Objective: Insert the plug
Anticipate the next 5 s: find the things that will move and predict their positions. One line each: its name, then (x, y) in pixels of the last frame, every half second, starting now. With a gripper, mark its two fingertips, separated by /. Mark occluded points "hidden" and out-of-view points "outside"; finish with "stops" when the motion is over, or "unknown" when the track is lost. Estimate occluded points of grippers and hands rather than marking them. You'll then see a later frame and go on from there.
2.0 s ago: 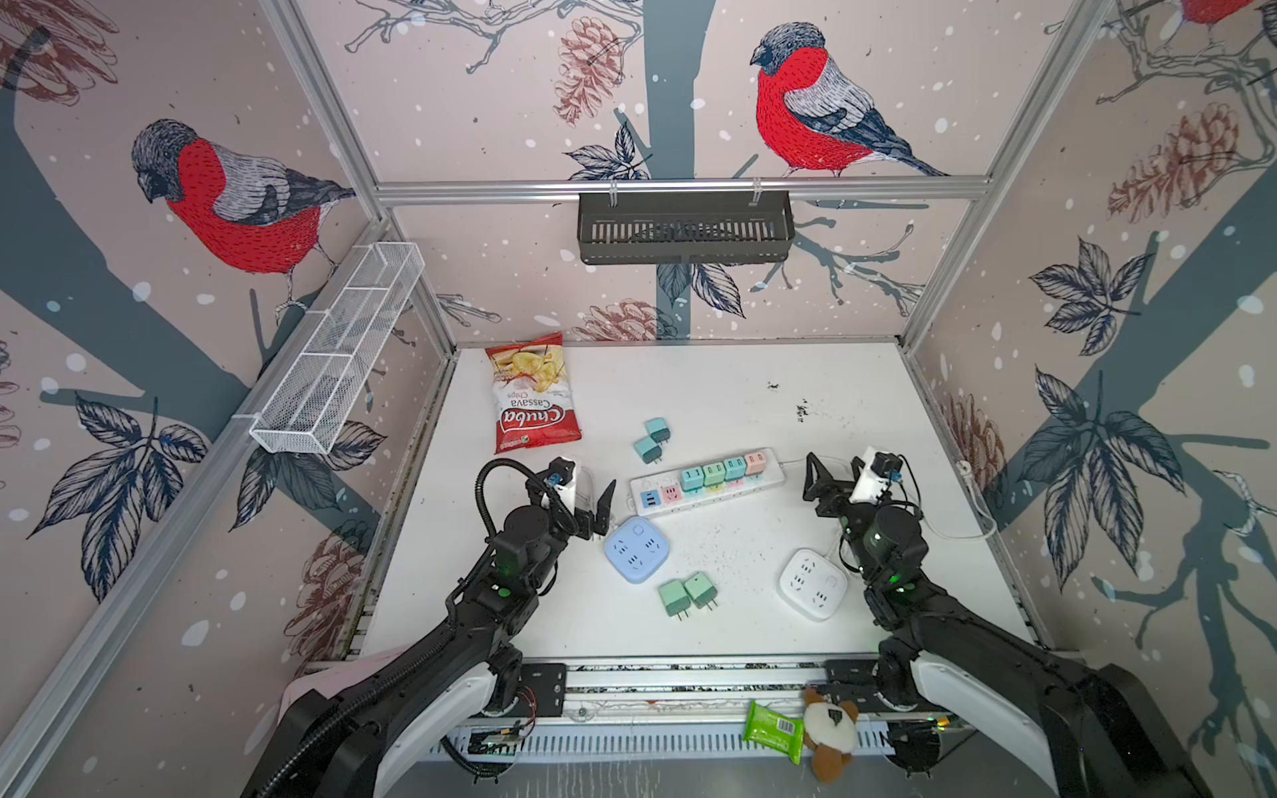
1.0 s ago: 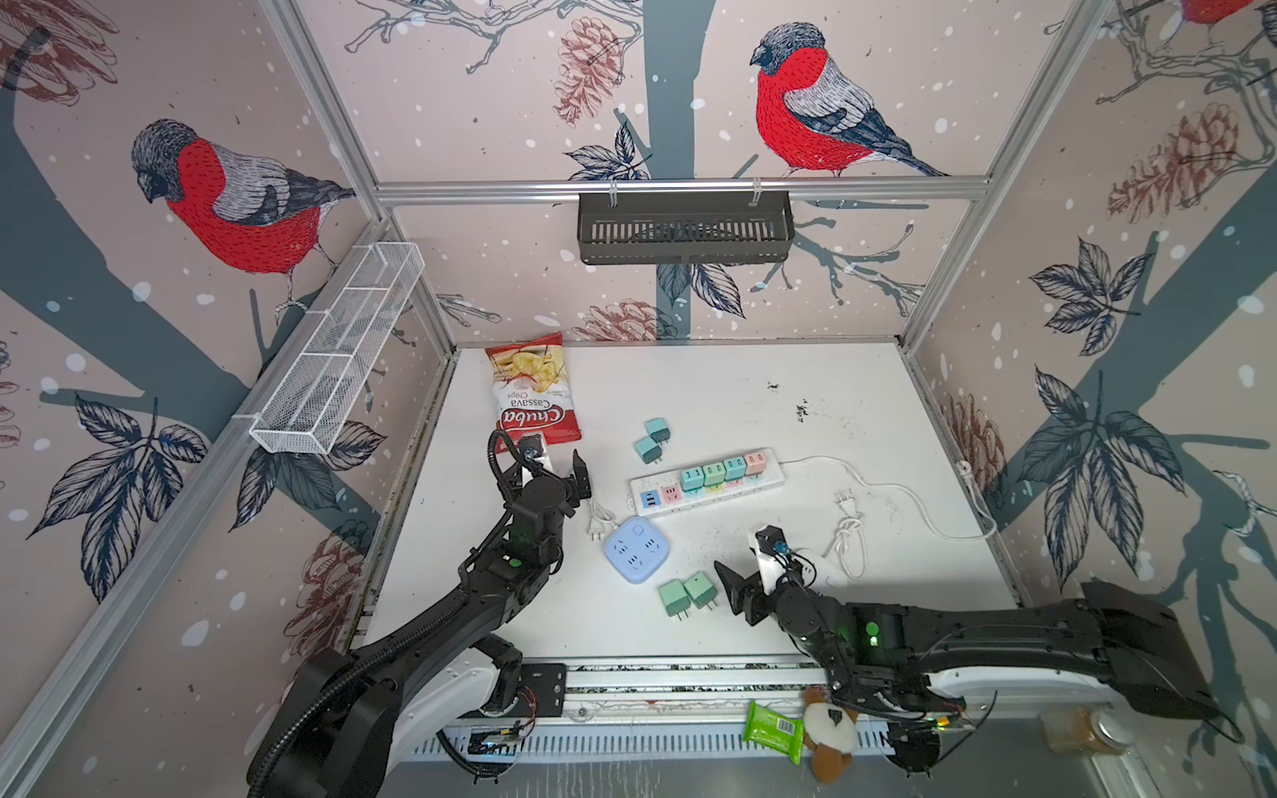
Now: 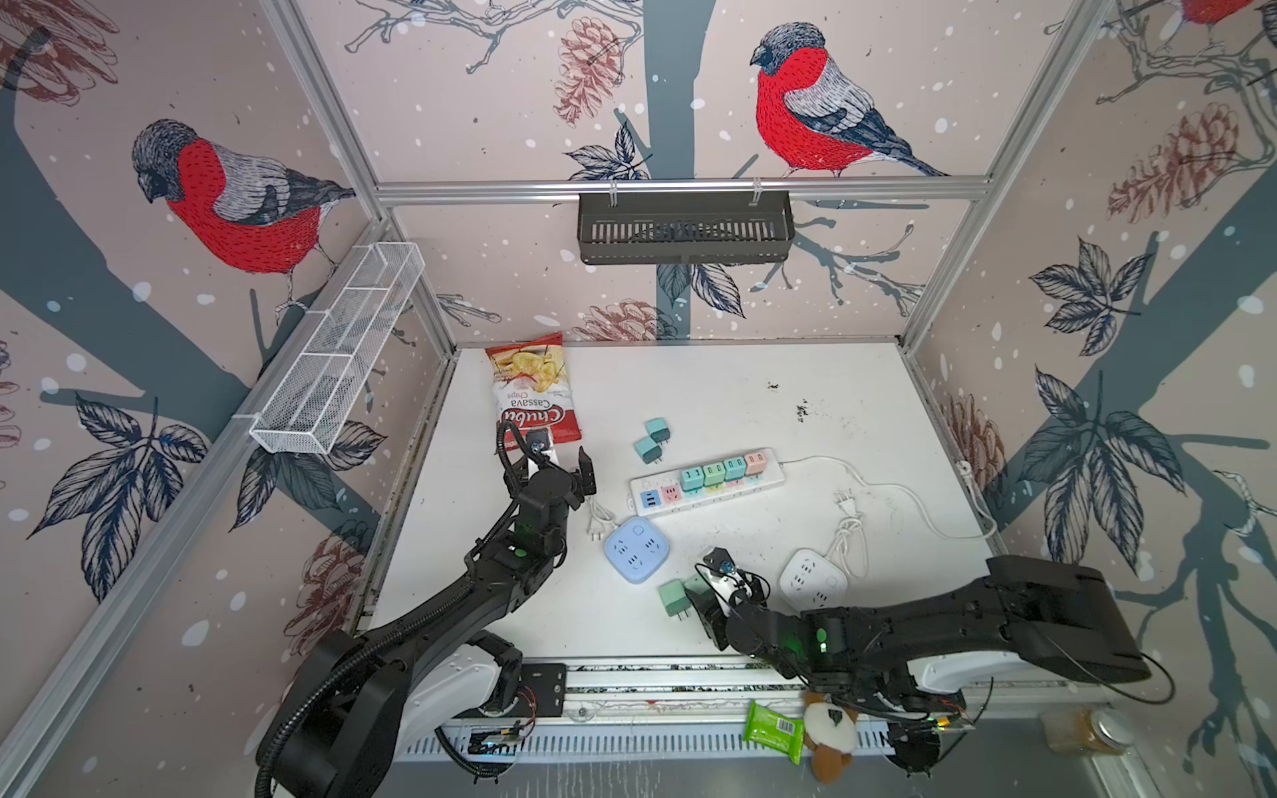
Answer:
green plug adapter: (700, 589) (700, 589) (702, 587) (704, 584) (701, 583) (704, 516) (733, 469) (729, 474) (715, 487) (707, 498) (700, 509)
robot's left gripper: (527, 457)/(580, 449) (528, 456)/(581, 449) (528, 456)/(581, 449) (528, 456)/(581, 449) (529, 456)/(581, 449) (529, 442)/(581, 431) (565, 451)/(609, 458) (592, 467)/(628, 477) (632, 471)/(660, 485) (652, 476)/(678, 493) (679, 482)/(702, 504)
robot's right gripper: (686, 591)/(708, 572) (697, 592)/(717, 575) (692, 596)/(715, 577) (694, 592)/(714, 577) (692, 590)/(708, 577) (689, 526)/(708, 514) (727, 470)/(747, 455) (717, 491)/(734, 469) (706, 500)/(721, 478) (687, 518)/(700, 493) (690, 521)/(704, 496)

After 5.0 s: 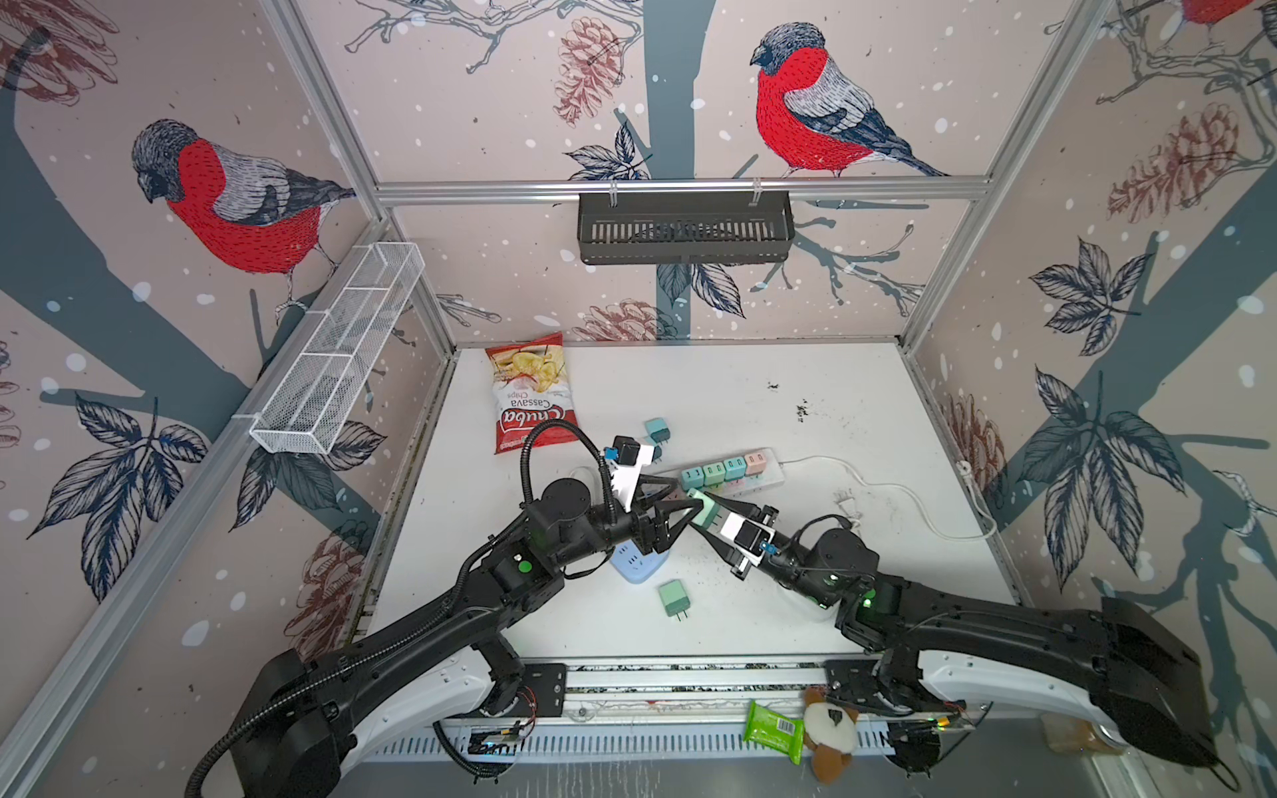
green plug adapter: (700, 509) (687, 499) (674, 489) (624, 468) hidden hidden hidden hidden hidden (676, 479) (680, 476)
robot's left gripper: (679, 482)/(702, 504) (707, 494)/(714, 502) (676, 479)/(687, 488) (613, 457)/(626, 462) (632, 466)/(643, 476) (647, 468)/(655, 479) (657, 475)/(664, 488) (674, 469)/(679, 482) (685, 475)/(690, 488) (686, 466)/(692, 478) (690, 467)/(696, 479)
robot's right gripper: (690, 521)/(704, 496) (695, 519)/(710, 494) (692, 531)/(724, 481) (742, 478)/(785, 450) (814, 463)/(859, 463) stops

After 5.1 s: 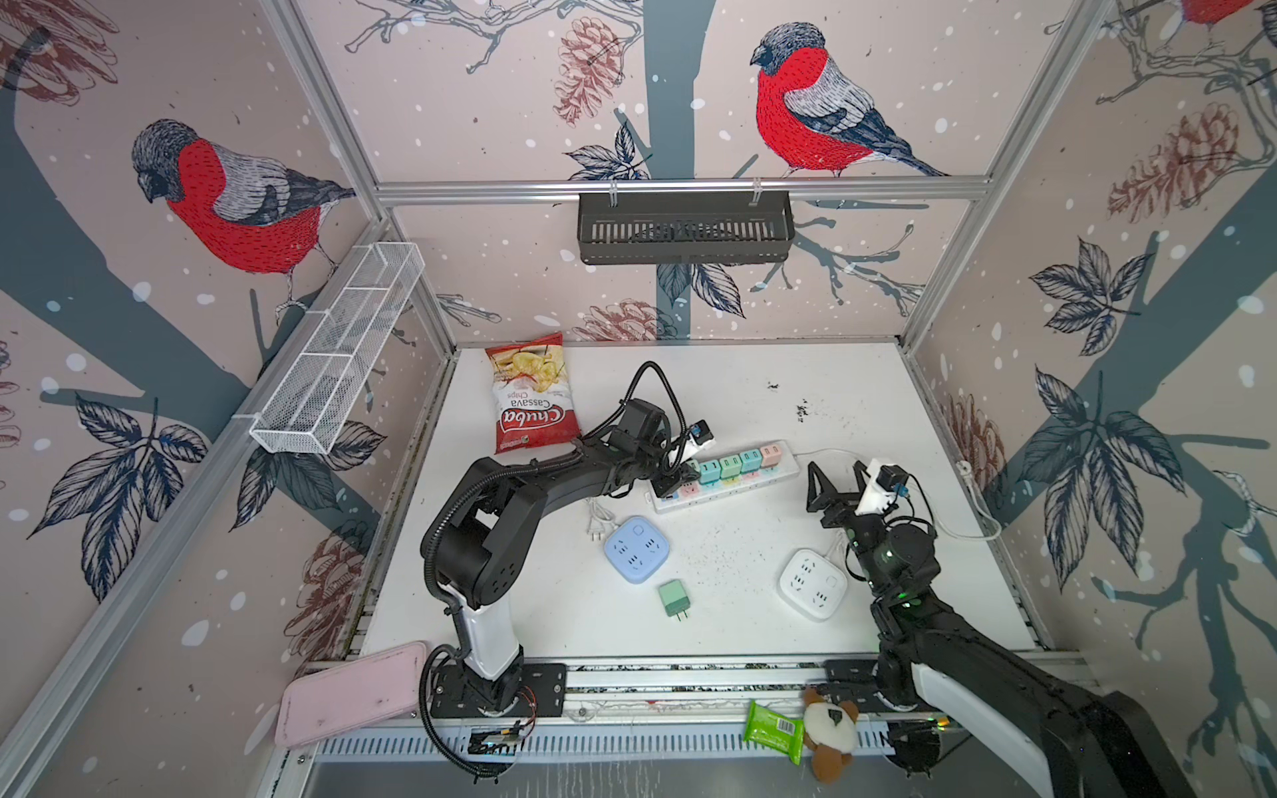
robot's left gripper: (693, 465)/(698, 477) (689, 473)/(694, 485) (691, 478)/(696, 489) (689, 478)/(695, 490) (686, 465)/(700, 490) (644, 438)/(678, 478) (579, 469)/(625, 490) (531, 478)/(581, 474) stops
robot's right gripper: (811, 465)/(854, 464) (810, 465)/(853, 464) (811, 465)/(854, 464) (810, 465)/(853, 464) (810, 465)/(853, 464) (839, 440)/(884, 457) (825, 456)/(856, 476) (808, 510)/(845, 528) (819, 517)/(851, 535) (827, 525)/(859, 544) (800, 536)/(819, 542)

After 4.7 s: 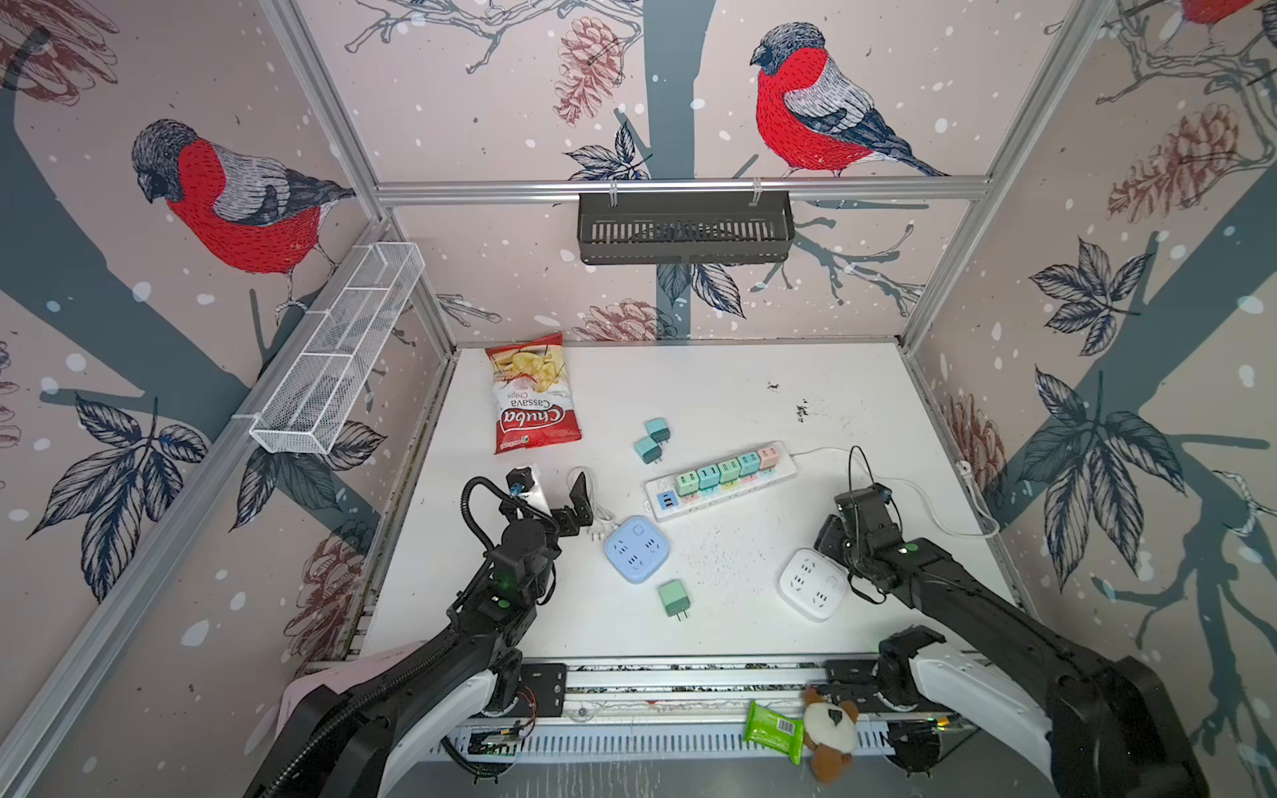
green plug adapter: (686, 483) (686, 483) (686, 482) (684, 474) (680, 455) stops
long white power strip: (720, 479) (720, 479) (720, 478) (717, 472) (712, 453) stops
white square socket: (812, 583) (781, 587) (753, 595) (741, 571) (735, 540) (739, 549) (743, 557) (749, 563) stops
robot's right gripper: (821, 532)/(851, 549) (783, 539)/(792, 541) (742, 553)/(747, 552) (736, 523)/(741, 522) (731, 501)/(740, 500) (702, 520)/(744, 508) (710, 556)/(756, 541) (692, 563)/(734, 545) (651, 589)/(691, 565) (658, 605)/(688, 586) (662, 601)/(679, 590)

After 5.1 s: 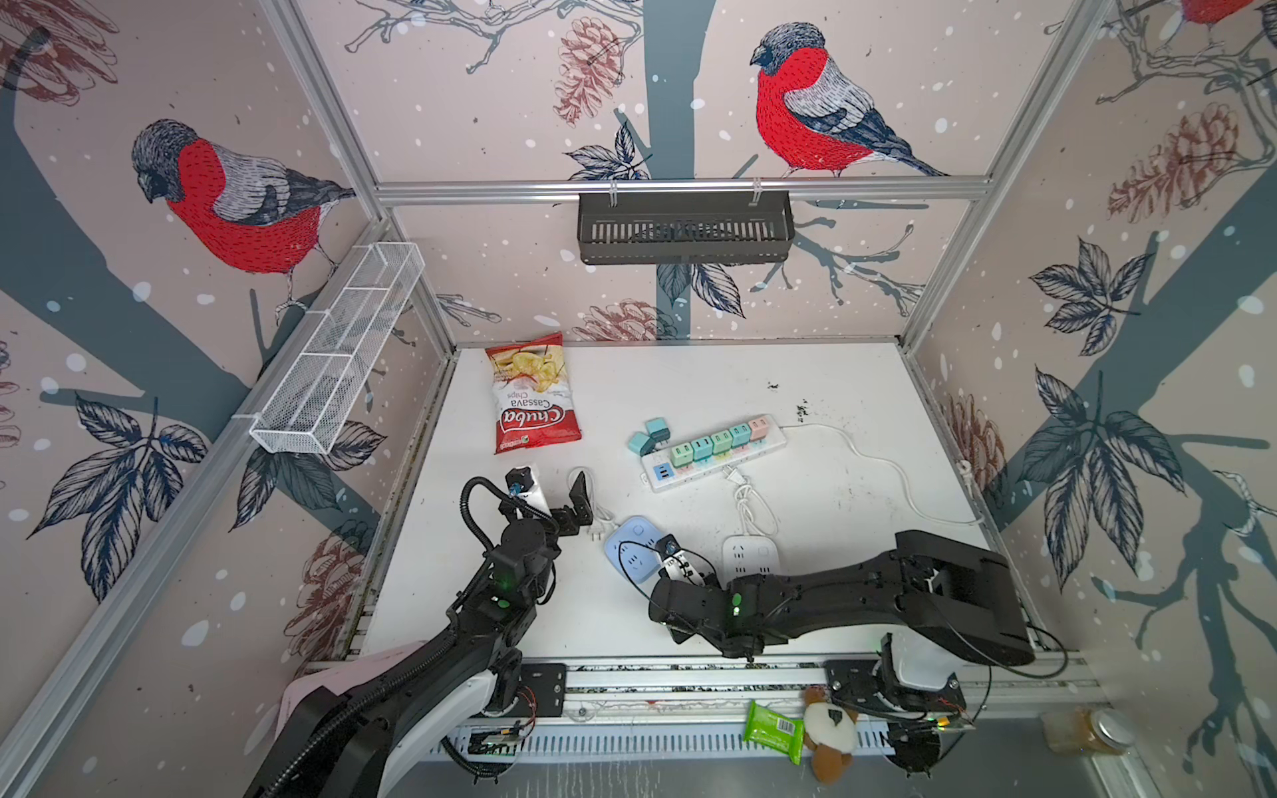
green plug adapter: hidden (694, 503) (726, 495) (763, 504) (771, 514) (758, 523) (743, 534) (738, 531) (736, 532) (716, 520) (714, 524)
robot's left gripper: (532, 480)/(581, 474) (530, 481)/(580, 474) (539, 475)/(587, 471) (577, 463)/(608, 473) (668, 487)/(692, 511) (694, 498)/(718, 524) (711, 505)/(734, 531) (723, 511)/(747, 535) (737, 521)/(749, 534) (728, 513)/(739, 524) (670, 499)/(682, 509)
robot's right gripper: (662, 602)/(682, 590) (679, 534)/(700, 525) (704, 491)/(725, 479) (749, 510)/(770, 496) (754, 520)/(773, 503) (743, 531)/(760, 511) (725, 543)/(740, 522) (721, 543)/(736, 521) (723, 542)/(739, 520) (722, 544)/(751, 508) (773, 483)/(817, 468)

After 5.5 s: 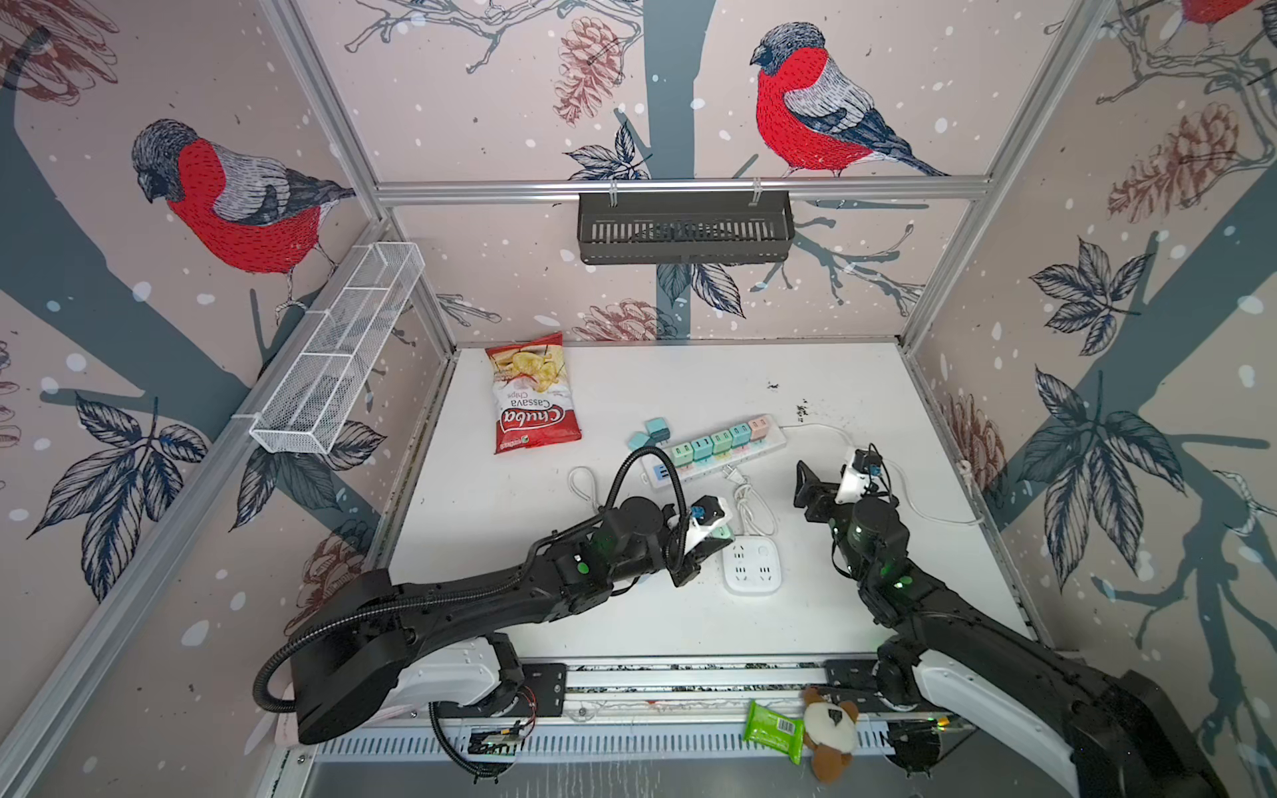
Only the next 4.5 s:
green plug adapter: (718, 533) (749, 542) (761, 557) stops
robot's left gripper: (722, 524)/(730, 540) (757, 530)/(761, 547) (772, 552)/(773, 568) (778, 556)/(779, 573) (780, 556)/(781, 573) (774, 559)/(775, 575) (770, 558)/(772, 573) (771, 557)/(774, 573) (761, 522)/(772, 575) (659, 440)/(700, 478)
robot's right gripper: (800, 463)/(842, 467) (845, 472)/(881, 485) (843, 469)/(875, 481) (840, 469)/(872, 481) (839, 469)/(871, 480) (839, 470)/(871, 481) (839, 471)/(871, 482) (839, 471)/(871, 482) (839, 471)/(871, 482) (844, 458)/(882, 480)

